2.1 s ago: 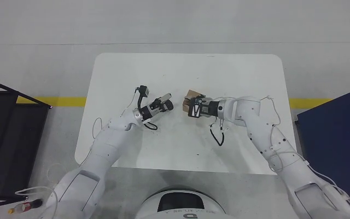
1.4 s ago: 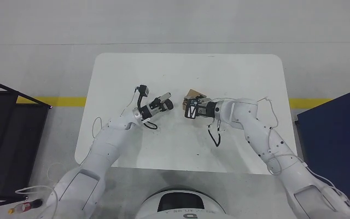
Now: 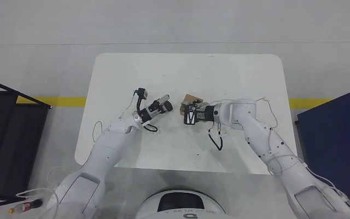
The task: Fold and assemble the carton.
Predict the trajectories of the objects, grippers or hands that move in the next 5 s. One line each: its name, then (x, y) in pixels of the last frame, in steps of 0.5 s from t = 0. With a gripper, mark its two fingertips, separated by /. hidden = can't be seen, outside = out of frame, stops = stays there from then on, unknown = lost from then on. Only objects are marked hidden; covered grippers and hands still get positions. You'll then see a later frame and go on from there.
left gripper: (168, 96)/(171, 106) (166, 96)/(169, 107) (165, 95)/(169, 106) (166, 95)/(169, 106) (166, 95)/(169, 106) (166, 95)/(170, 106) (166, 95)/(169, 106) (165, 94)/(168, 105) (164, 94)/(168, 105) (160, 90)/(164, 100) (156, 87)/(160, 95)
right gripper: (181, 103)/(180, 110) (180, 103)/(179, 110) (179, 105)/(180, 112) (179, 108)/(180, 115) (179, 109)/(180, 116) (178, 109)/(179, 116) (177, 109)/(179, 117) (178, 109)/(179, 117) (175, 112)/(178, 121) (183, 101)/(180, 121) (191, 91)/(183, 120)

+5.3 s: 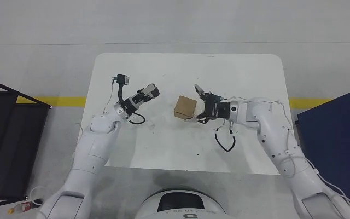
brown cardboard carton: (185, 108) (185, 108) (185, 108) (184, 108) (184, 108) (182, 107) (177, 106) stops
left gripper: (154, 85)/(157, 92) (154, 85)/(157, 92) (154, 85)/(157, 92) (157, 89)/(159, 95) (164, 96)/(161, 100) (168, 101)/(162, 105) (164, 102)/(162, 106) (165, 96)/(164, 102) (164, 89)/(163, 96) (150, 78)/(152, 84) (151, 79)/(152, 85)
right gripper: (196, 85)/(184, 120) (184, 97)/(183, 111) (179, 97)/(182, 102) (183, 96)/(185, 102) (191, 100)/(192, 105) (196, 102)/(196, 106) (188, 96)/(189, 100) (189, 91)/(189, 96) (197, 89)/(195, 93) (202, 87)/(197, 94) (213, 83)/(190, 102)

